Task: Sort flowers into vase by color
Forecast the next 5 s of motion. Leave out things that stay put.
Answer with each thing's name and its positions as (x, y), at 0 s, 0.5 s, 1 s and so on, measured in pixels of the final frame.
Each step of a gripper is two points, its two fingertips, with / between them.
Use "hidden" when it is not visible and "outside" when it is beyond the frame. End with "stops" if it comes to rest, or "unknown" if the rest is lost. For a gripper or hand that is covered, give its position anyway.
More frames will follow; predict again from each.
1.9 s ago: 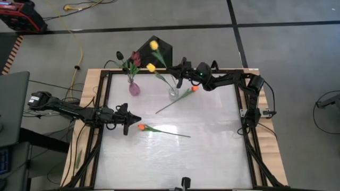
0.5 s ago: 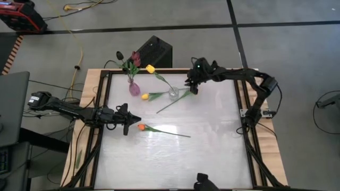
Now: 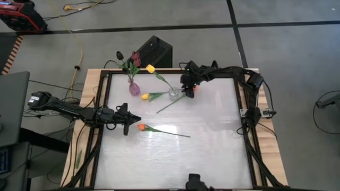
yellow tulip: (159, 94) (159, 94) (171, 64) (183, 46) (181, 76) (170, 104) (164, 116) (161, 122) (164, 115) (171, 112) (172, 112)
robot's left gripper: (141, 119)/(141, 119) (141, 119)/(141, 119) (141, 119)/(141, 119) (141, 120)/(141, 121) (139, 112)/(139, 112) (160, 117)/(159, 124) (176, 120)/(174, 131) (176, 123)/(176, 124) (173, 121)/(173, 121) stops
robot's right gripper: (181, 92)/(182, 88) (185, 92)/(185, 90) (187, 79)/(187, 79) (202, 66)/(202, 66) (187, 102)/(187, 102) (179, 123)/(179, 122) (177, 128)/(177, 128) (177, 128)/(176, 127) (179, 130)/(177, 122) (170, 124)/(169, 114) (169, 119)/(169, 118)

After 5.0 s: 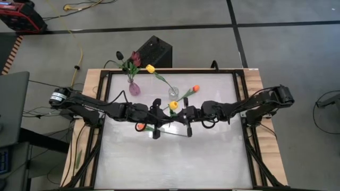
yellow tulip: (172, 112) (177, 94) (181, 70) (177, 74) (182, 76) stops
orange tulip: (159, 131) (159, 131) (159, 131) (159, 131) (159, 131) (159, 131) (159, 131) (159, 131) (159, 132) (167, 101) (171, 76)
robot's left gripper: (174, 120)/(174, 121) (161, 115)/(162, 120) (153, 114)/(153, 117) (151, 113)/(152, 117) (151, 114)/(152, 117) (150, 123)/(149, 127) (145, 123)/(146, 126) stops
robot's right gripper: (169, 119)/(169, 118) (175, 102)/(175, 101) (178, 76)/(178, 76) (175, 81)/(175, 79) (181, 91)/(184, 85) (182, 127)/(182, 120) (166, 135)/(167, 129) (162, 135)/(163, 130) (167, 135)/(167, 135) (169, 111)/(169, 111) (176, 79)/(176, 79)

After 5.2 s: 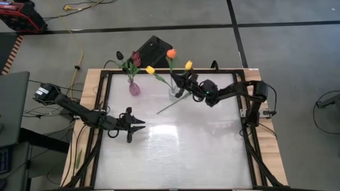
orange tulip: (171, 68) (171, 67) (170, 68) (170, 68) (171, 67) (170, 67) (168, 70) (166, 71) (164, 73) stops
robot's right gripper: (171, 74)/(171, 74) (170, 70)/(170, 70) (170, 72)/(170, 72) (170, 70)/(170, 70) (171, 70)/(171, 70) (170, 71)/(170, 71) (169, 71)/(170, 71) (166, 76)/(167, 75) (172, 82)/(174, 79) (187, 108)/(188, 104) (187, 102)/(186, 99)

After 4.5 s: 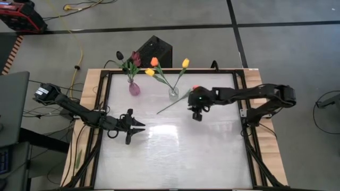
orange tulip: (181, 98) (181, 98) (182, 98) (187, 97) (191, 93) (193, 78) (195, 64) (192, 65) (187, 69) (182, 74) (178, 81)
robot's right gripper: (187, 108)/(188, 104) (187, 102)/(186, 99) (183, 99)/(183, 96) (189, 101)/(189, 101) (196, 92)/(196, 92) (199, 76)/(199, 76) (194, 65)/(194, 65) (191, 67)/(191, 67) (187, 69)/(187, 69) (181, 75)/(181, 74) (178, 82)/(175, 80)

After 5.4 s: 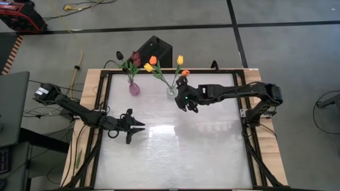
robot's left gripper: (145, 125)/(145, 129) (145, 125)/(145, 128) (146, 124)/(146, 127) (149, 114)/(149, 118) (133, 111)/(133, 114) (133, 115)/(133, 119) (135, 118)/(134, 121) stops
robot's right gripper: (179, 93)/(177, 87) (190, 110)/(188, 102) (200, 117)/(199, 109) (197, 113)/(196, 105) (202, 101)/(204, 95) (204, 101)/(205, 98) (206, 105)/(207, 104) (209, 106)/(209, 106) (212, 100)/(212, 100) stops

